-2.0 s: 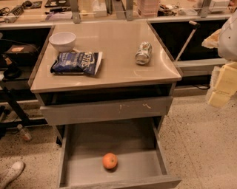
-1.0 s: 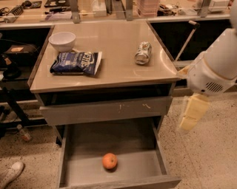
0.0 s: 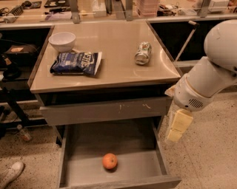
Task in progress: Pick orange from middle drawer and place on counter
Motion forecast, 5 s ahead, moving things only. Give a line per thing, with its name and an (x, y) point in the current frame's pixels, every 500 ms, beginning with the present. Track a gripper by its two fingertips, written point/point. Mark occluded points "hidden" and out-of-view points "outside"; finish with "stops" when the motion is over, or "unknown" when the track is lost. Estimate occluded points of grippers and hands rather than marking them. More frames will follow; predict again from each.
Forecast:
robot gripper with yellow fingers: (165, 93)/(169, 143) (160, 101)/(162, 148) (156, 110)/(155, 153) (151, 118)/(148, 158) (145, 126)/(141, 162) (142, 128)/(140, 165) (135, 133)/(134, 171) (129, 136)/(127, 173) (125, 139)/(123, 175) (118, 139)/(116, 176) (113, 141)/(111, 178)

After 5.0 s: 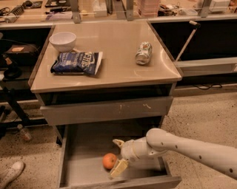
robot gripper with yellow fingers: (113, 141)/(111, 178) (110, 140)/(108, 176) (110, 140)/(108, 176) (111, 140)/(109, 177) (111, 140)/(109, 177) (110, 140)/(109, 176) (111, 142)/(109, 178) (109, 146)/(107, 175) (107, 149)/(106, 171) (106, 152)/(105, 168) (106, 152)/(104, 169)

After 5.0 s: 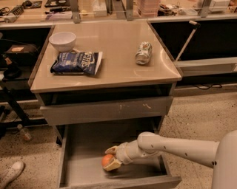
orange: (109, 162) (108, 158) (109, 149) (109, 141) (110, 137) (111, 130) (111, 116) (113, 103) (118, 93) (123, 72) (124, 60)
robot gripper with yellow fingers: (106, 152)/(104, 169) (104, 148)/(103, 165) (106, 139)/(102, 156) (106, 130)/(101, 148) (106, 126)/(101, 145) (107, 119)/(101, 139) (108, 103)/(101, 126) (108, 88)/(102, 113) (115, 77)/(107, 104) (120, 54)/(112, 82) (121, 43)/(113, 69)

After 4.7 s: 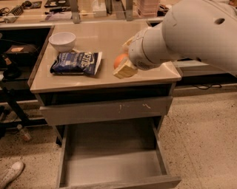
orange: (125, 64) (124, 58) (123, 51) (120, 51) (117, 53) (115, 55) (114, 56) (115, 58) stops
robot gripper with yellow fingers: (122, 47)/(114, 75) (120, 42)/(113, 67) (118, 36)/(112, 59) (116, 37)/(110, 58) (113, 41)/(108, 59) (111, 43)/(106, 60) (111, 45)/(106, 62) (112, 47)/(107, 63) stops

